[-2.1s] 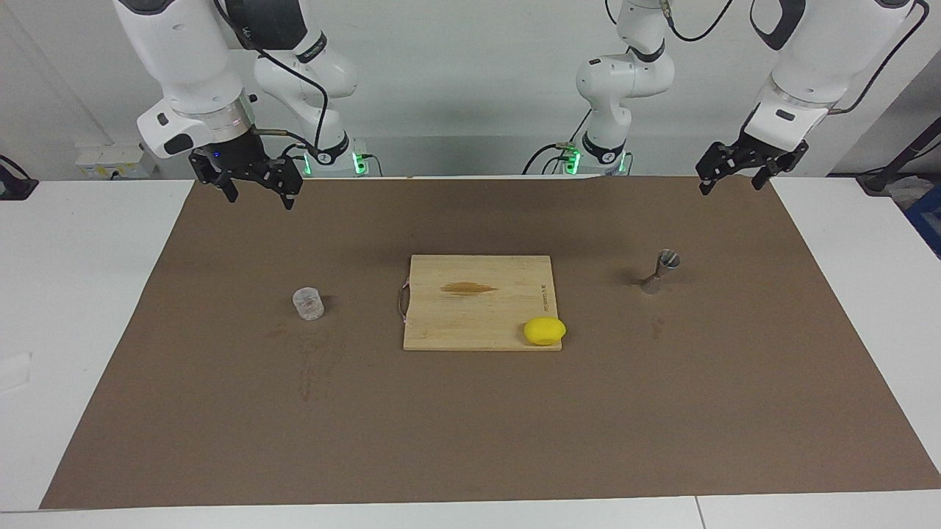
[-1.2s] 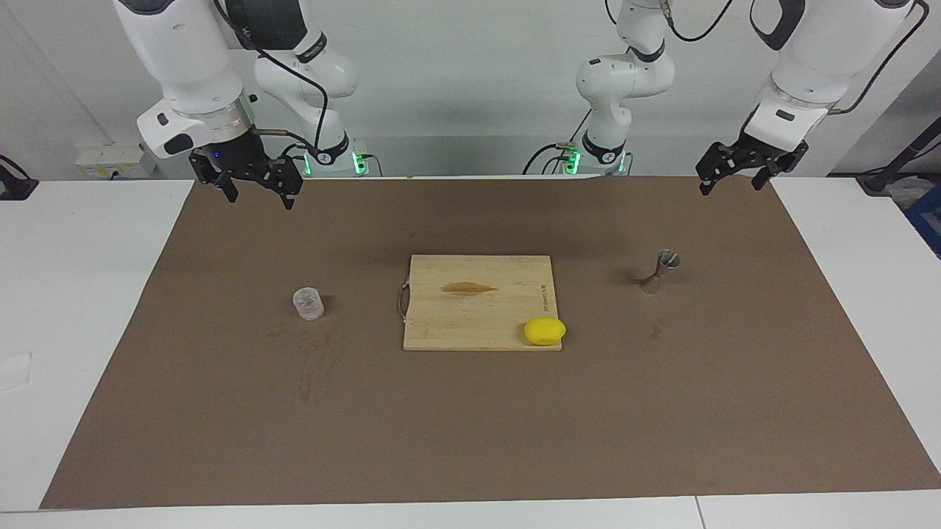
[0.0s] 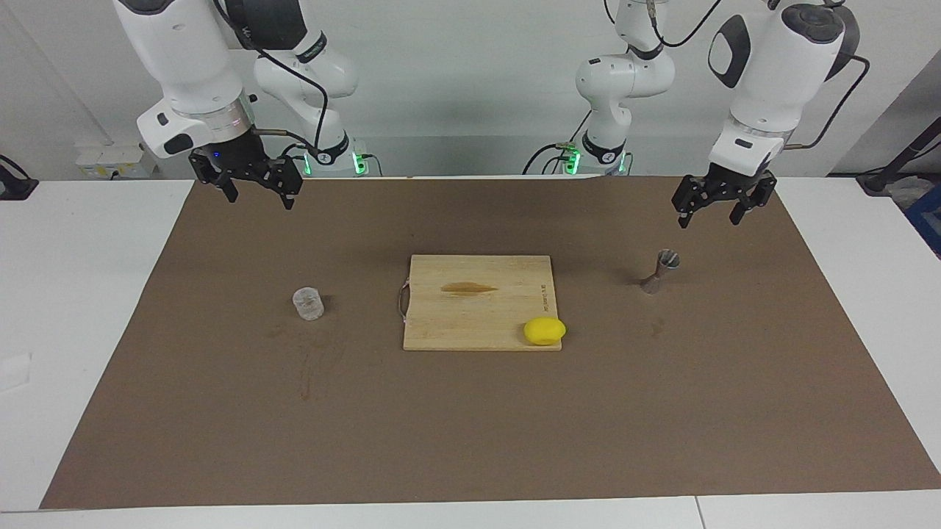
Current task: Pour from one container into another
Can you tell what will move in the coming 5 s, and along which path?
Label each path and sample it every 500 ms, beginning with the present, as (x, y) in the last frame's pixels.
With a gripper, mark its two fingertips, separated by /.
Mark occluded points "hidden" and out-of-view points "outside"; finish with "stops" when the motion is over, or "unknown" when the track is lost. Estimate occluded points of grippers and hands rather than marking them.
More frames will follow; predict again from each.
robot's left gripper: (685, 224)/(732, 220) (663, 239)/(710, 237) (632, 238)/(679, 240) (609, 232)/(654, 236) (626, 230)/(667, 246) (633, 233)/(666, 260) (661, 226)/(687, 262) (679, 238)/(699, 279) (695, 250)/(715, 289) (662, 243)/(675, 279) (665, 239)/(679, 274)

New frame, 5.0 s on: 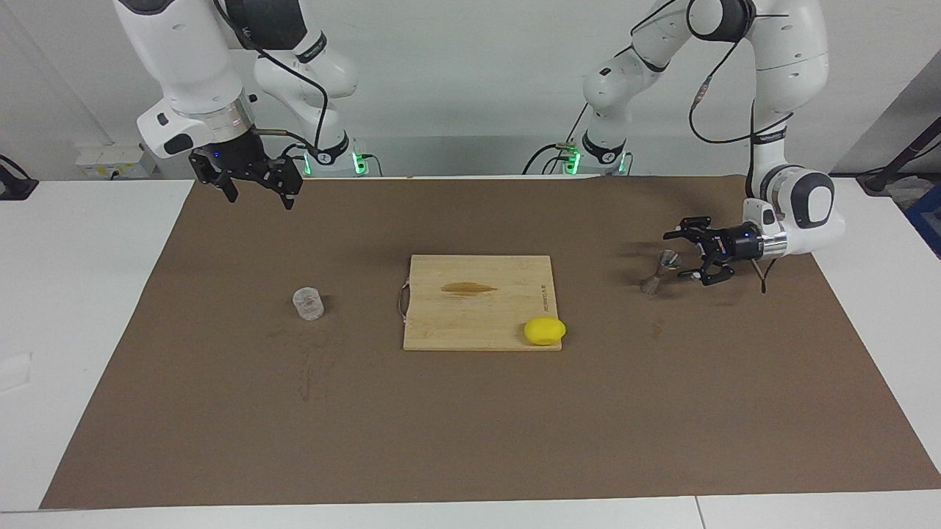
metal jigger: (660, 272) (660, 272) (659, 272) (652, 273) (618, 273) (571, 275) (531, 280) (501, 285) (457, 286) (448, 284) (445, 284)
robot's left gripper: (665, 239)/(679, 274) (663, 240)/(678, 275) (659, 244)/(671, 274) (658, 251)/(665, 269) (621, 252)/(625, 274) (576, 253)/(577, 276) (515, 263)/(518, 286) (486, 270)/(491, 293) (451, 265)/(455, 286) (440, 264)/(444, 285) (452, 262)/(462, 299)

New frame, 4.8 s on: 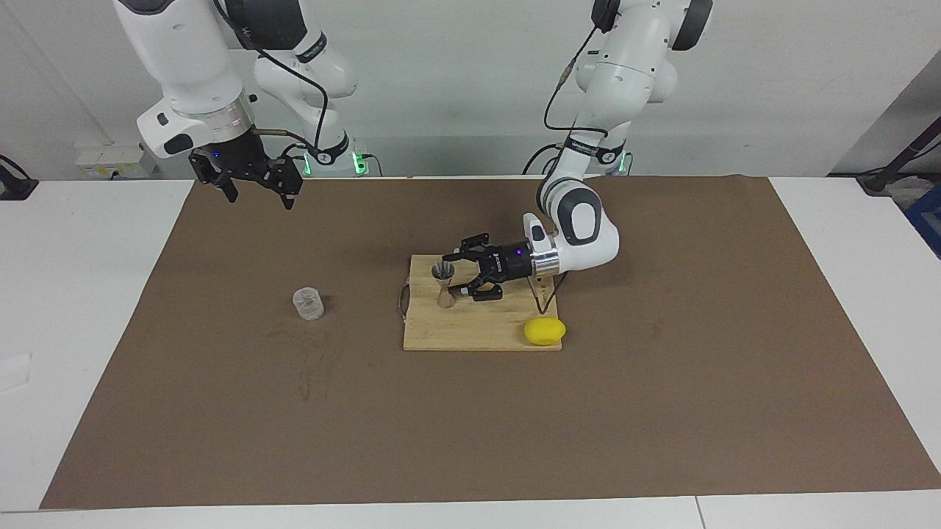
robot's left gripper: (443, 263)/(448, 290) (478, 260)/(488, 298) (564, 242)/(571, 278) (663, 219)/(669, 253) (769, 204)/(780, 238) (824, 172)/(847, 208) (782, 139)/(822, 176) (712, 162)/(761, 179) (731, 179)/(769, 168) (729, 190)/(768, 180) (700, 202)/(742, 196)
robot's right gripper: (236, 198)/(288, 205) (236, 198)/(288, 205) (234, 198)/(286, 205) (225, 199)/(273, 210) (249, 210)/(265, 240) (256, 252)/(253, 286) (269, 284)/(259, 315) (293, 296)/(283, 325) (301, 295)/(293, 323) (305, 296)/(297, 322) (313, 300)/(308, 319)

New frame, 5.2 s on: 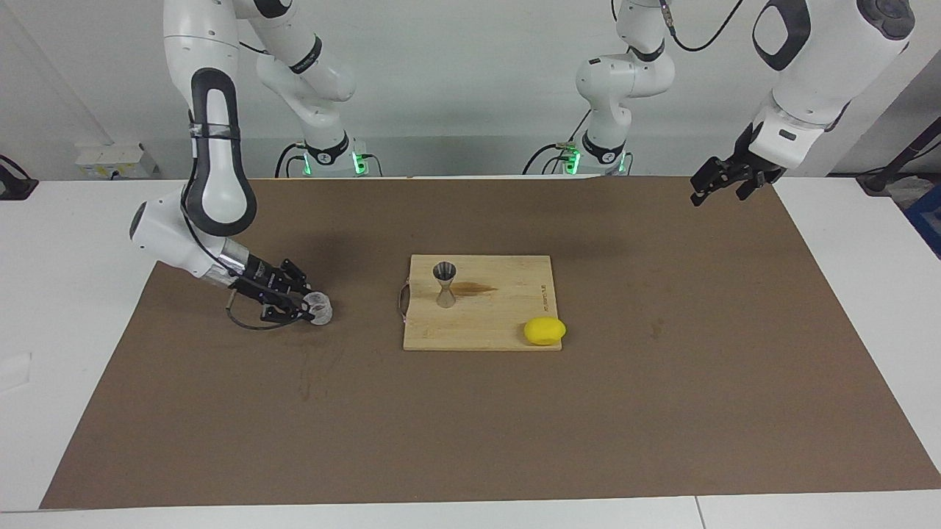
small clear cup: (316, 309) (338, 303) (383, 290) (404, 281) (415, 276) (416, 273) (417, 272) (419, 271) (395, 281) (360, 294) (337, 299)
robot's left gripper: (697, 202)/(739, 196) (702, 199)/(743, 192) (703, 205)/(744, 198) (701, 202)/(741, 195) (705, 201)/(747, 194) (720, 198)/(763, 189) stops
robot's right gripper: (316, 300)/(311, 318) (335, 296)/(331, 315) (386, 279)/(387, 299) (407, 267)/(414, 285) (413, 265)/(423, 282) (414, 263)/(427, 279) (413, 263)/(427, 278) (418, 260)/(432, 276) (400, 269)/(409, 287) (345, 291)/(352, 309) (321, 295)/(326, 312)

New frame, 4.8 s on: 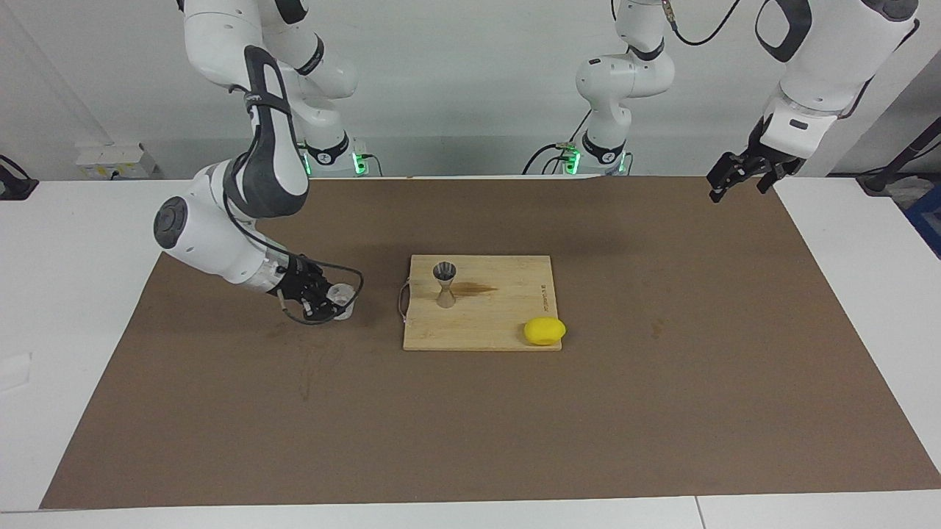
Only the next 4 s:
small clear cup: (340, 301) (330, 294) (324, 292) stops
robot's right gripper: (324, 296)/(329, 314) (323, 289)/(330, 304) (317, 286)/(325, 299) (297, 281)/(312, 303) (243, 278)/(266, 299) (253, 270)/(297, 278) (243, 223)/(294, 230) (236, 202)/(289, 209) (236, 201)/(287, 207)

